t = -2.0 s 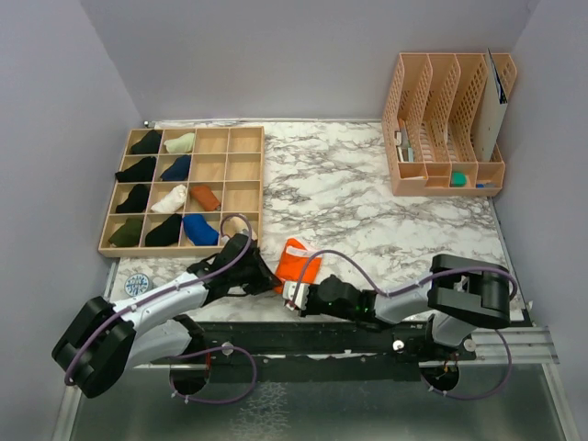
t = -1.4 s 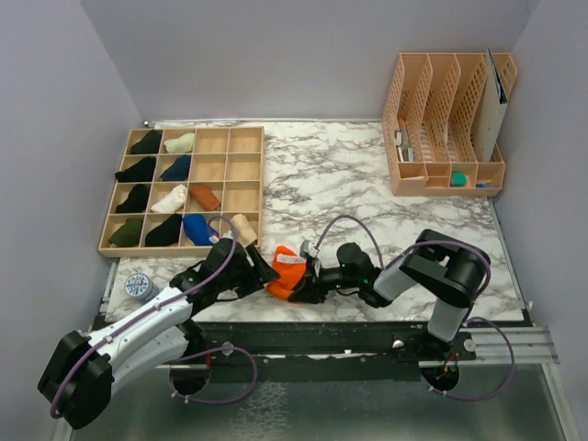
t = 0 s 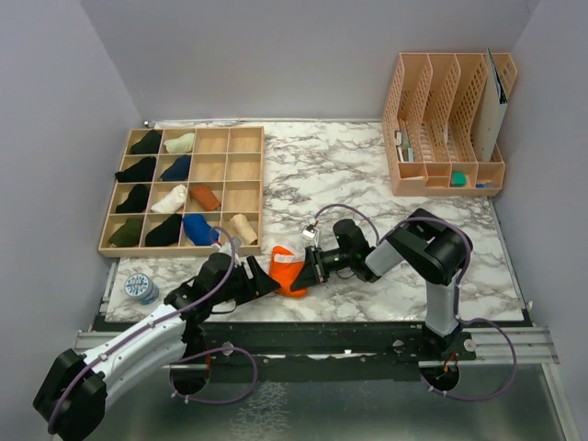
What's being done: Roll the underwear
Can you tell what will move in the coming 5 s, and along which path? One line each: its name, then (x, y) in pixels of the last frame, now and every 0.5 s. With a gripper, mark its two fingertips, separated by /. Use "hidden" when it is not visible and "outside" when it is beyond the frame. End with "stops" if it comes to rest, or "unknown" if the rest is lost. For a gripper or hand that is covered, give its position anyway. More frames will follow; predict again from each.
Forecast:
robot's left gripper: (264, 291)/(279, 286) (273, 286)/(282, 282) (274, 283)/(282, 279) (275, 281)/(284, 278) (276, 281)/(285, 277) (278, 281)/(287, 277) (278, 281)/(287, 277) (277, 281)/(286, 277) (269, 281)/(283, 275) (264, 277)/(284, 270) (268, 285)/(288, 279)
robot's right gripper: (293, 288)/(294, 288) (293, 287)/(294, 287) (295, 285)/(301, 281) (309, 268)/(322, 256) (305, 299)/(314, 270) (294, 299)/(293, 280) (295, 291)/(295, 281) (295, 287)/(295, 282) (293, 287)/(293, 287) (294, 291)/(295, 290) (297, 283)/(297, 283)

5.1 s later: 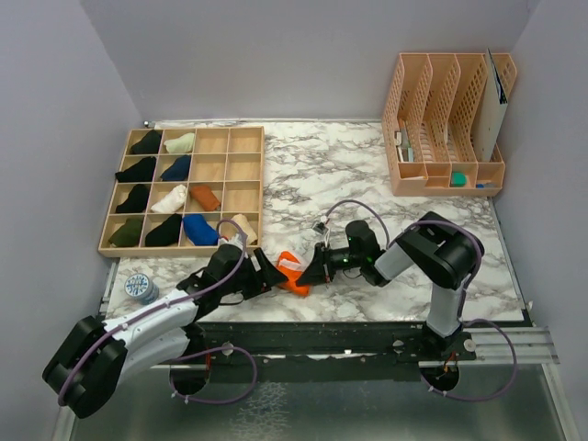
robot's left gripper: (271, 286)/(287, 278) (276, 279)/(288, 271) (283, 270)/(287, 268) (284, 270)/(287, 268) (285, 270)/(289, 268) (286, 270)/(291, 267) (271, 274)/(290, 264) (260, 283)/(278, 273) (268, 281)/(284, 273) (273, 277)/(282, 273) (273, 277)/(283, 272)
robot's right gripper: (298, 281)/(298, 281) (299, 281)/(300, 281) (305, 281)/(311, 270) (305, 280)/(313, 257) (298, 290)/(302, 269) (300, 278)/(302, 271) (289, 290)/(291, 284) (289, 291)/(291, 287) (293, 287)/(294, 285) (294, 289)/(299, 281) (300, 276)/(308, 259)

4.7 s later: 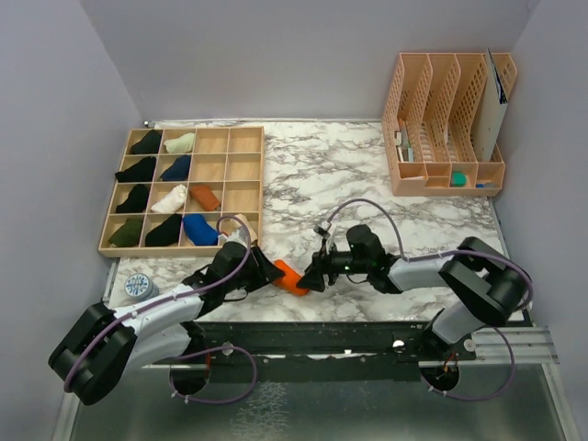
orange underwear: (290, 278) (291, 277) (291, 275) (288, 275) (291, 276) (295, 277) (300, 277) (302, 273) (300, 265) (282, 225) (258, 197)
robot's left gripper: (273, 277)/(282, 273) (273, 276)/(284, 271) (274, 276)/(284, 271) (266, 277)/(285, 268) (269, 283)/(286, 272) (282, 279)/(298, 269) (292, 275)/(307, 266) (299, 270)/(306, 265) (301, 267)/(307, 264) (284, 227)/(290, 224) (244, 190)/(248, 186)
robot's right gripper: (297, 283)/(304, 272) (293, 292)/(298, 272) (292, 291)/(296, 274) (290, 286)/(293, 279) (291, 285)/(294, 279) (296, 283)/(298, 279) (302, 282)/(304, 281) (303, 282)/(306, 283) (316, 292)/(321, 287) (325, 253)/(339, 244) (326, 262)/(340, 255)

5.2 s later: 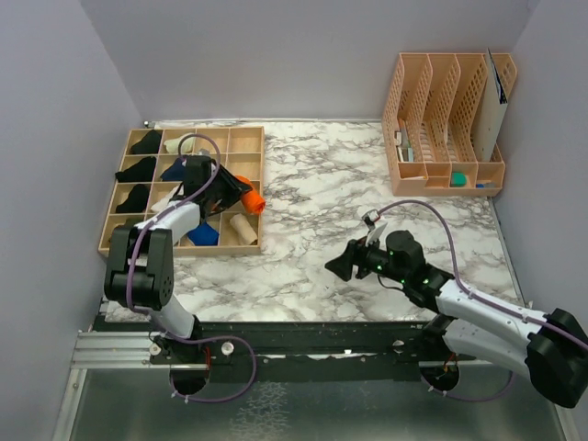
robot's left gripper: (244, 192)/(249, 187) (242, 184)/(246, 180) (241, 189)/(245, 184) (237, 195)/(241, 190) (237, 196)/(241, 191) (239, 197)/(244, 190) (234, 200)/(247, 184) (225, 202)/(242, 181) (231, 175)/(250, 159) (233, 188)/(250, 174) (230, 165)/(252, 153)
robot's right gripper: (326, 264)/(340, 257) (330, 275)/(343, 268) (329, 278)/(343, 271) (329, 279)/(342, 272) (328, 278)/(341, 271) (328, 277)/(341, 271) (328, 277)/(341, 270) (328, 277)/(341, 270) (327, 278)/(340, 272) (327, 279)/(340, 272) (330, 263)/(352, 260)

